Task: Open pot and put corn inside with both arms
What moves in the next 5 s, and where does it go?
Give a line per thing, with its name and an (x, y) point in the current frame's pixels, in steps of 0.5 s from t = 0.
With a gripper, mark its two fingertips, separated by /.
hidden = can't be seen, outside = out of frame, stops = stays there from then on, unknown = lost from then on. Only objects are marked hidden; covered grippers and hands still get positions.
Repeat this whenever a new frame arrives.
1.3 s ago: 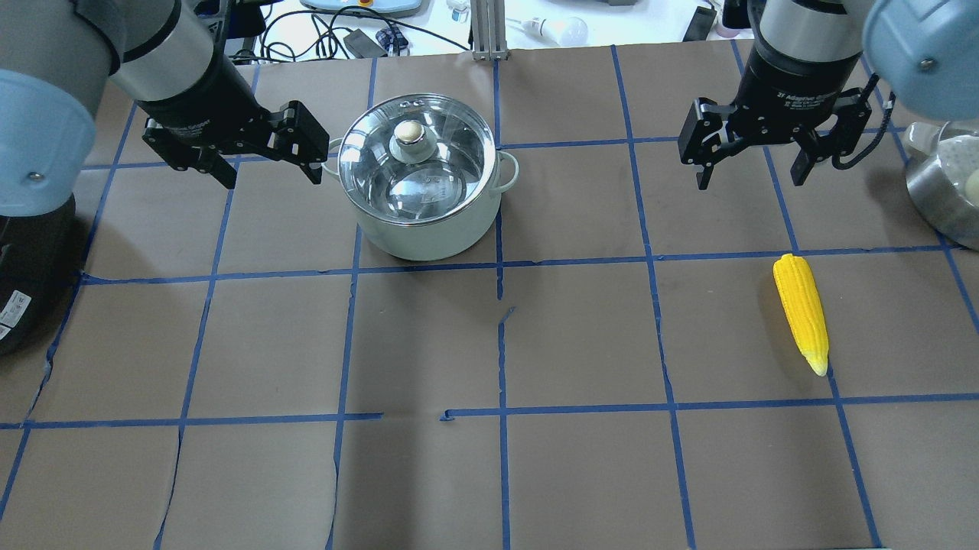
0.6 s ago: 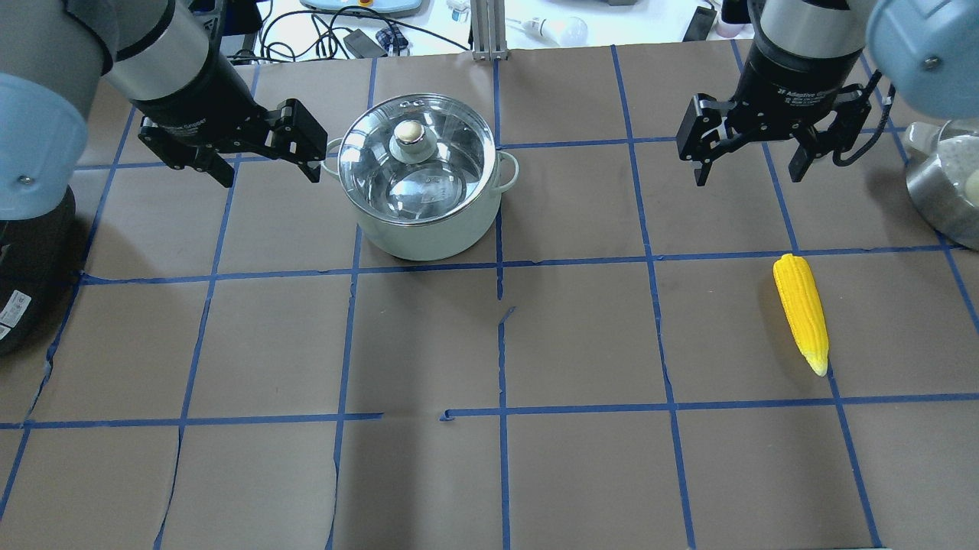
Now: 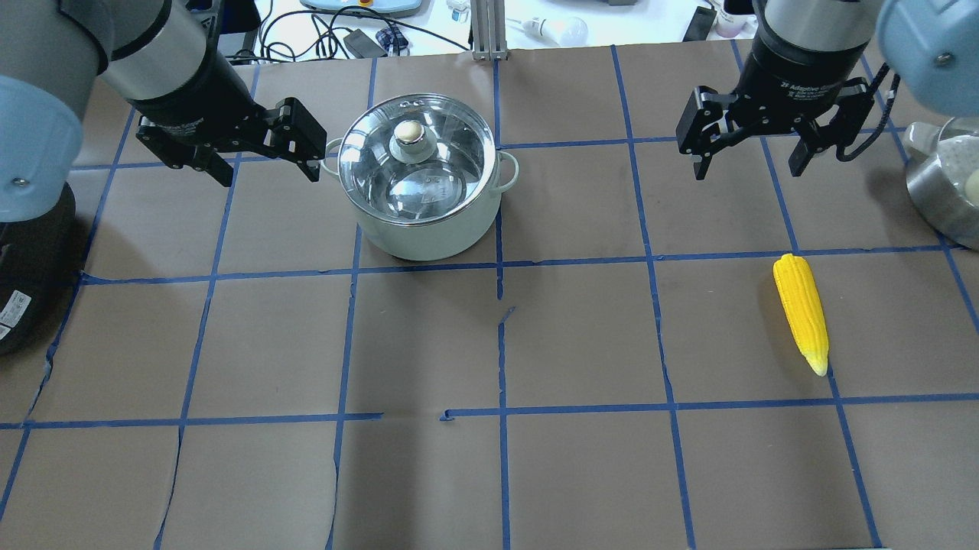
robot's left gripper: (235, 180)/(313, 175) (234, 179)/(313, 174) (235, 179)/(313, 174) (238, 178)/(316, 173) (237, 177)/(315, 173) (234, 171)/(313, 166) (232, 145)/(308, 142) (312, 121)/(377, 113) (375, 122)/(433, 116) (390, 133)/(445, 130) (390, 133)/(437, 131)
robot's right gripper: (701, 172)/(788, 170) (686, 168)/(771, 168) (685, 170)/(770, 171) (693, 165)/(778, 164) (708, 169)/(792, 170) (728, 162)/(807, 166) (761, 175)/(832, 185) (784, 246)/(849, 254) (773, 304)/(834, 309) (769, 312)/(826, 312) (781, 298)/(814, 297)

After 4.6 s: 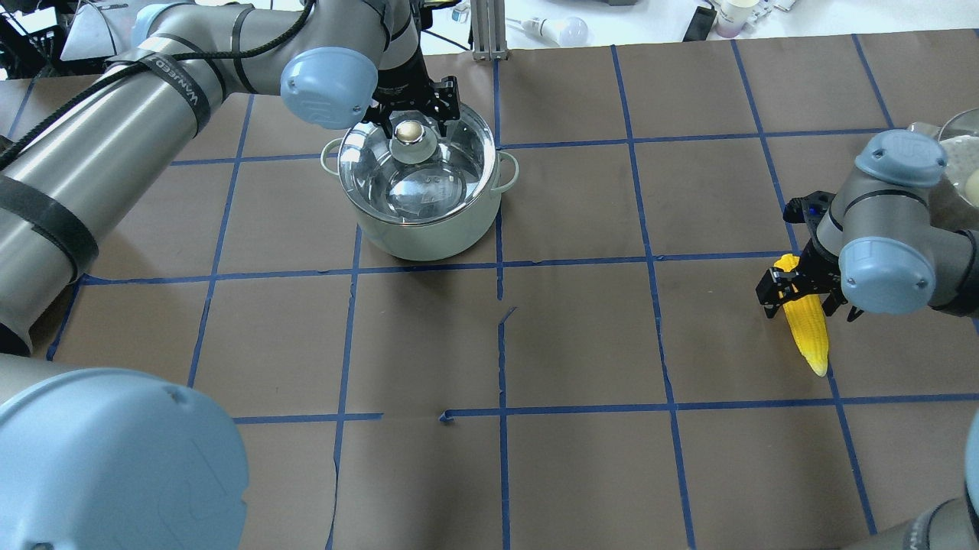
glass pot lid: (418, 157) (418, 157) (418, 156) (399, 136) (317, 128) (206, 174) (196, 208) (213, 248) (211, 260) stops
yellow corn cob: (802, 313) (806, 302) (808, 257) (683, 172) (597, 142) (493, 116) (454, 123) (425, 149) (424, 172) stops
robot's left gripper: (390, 133)/(442, 131) (390, 133)/(436, 131) (397, 133)/(428, 132) (379, 110)/(411, 109) (266, 102)/(299, 99) (171, 154)/(204, 150) (179, 197)/(210, 194) (190, 228)/(218, 227) (183, 243)/(211, 242) stops
robot's right gripper: (769, 311)/(824, 309) (786, 290)/(815, 289) (778, 227)/(807, 226) (671, 150)/(696, 151) (573, 108)/(597, 111) (478, 85)/(502, 88) (424, 103)/(447, 103) (402, 117)/(439, 113) (398, 115)/(457, 105) (494, 100)/(560, 92) (628, 103)/(704, 104)

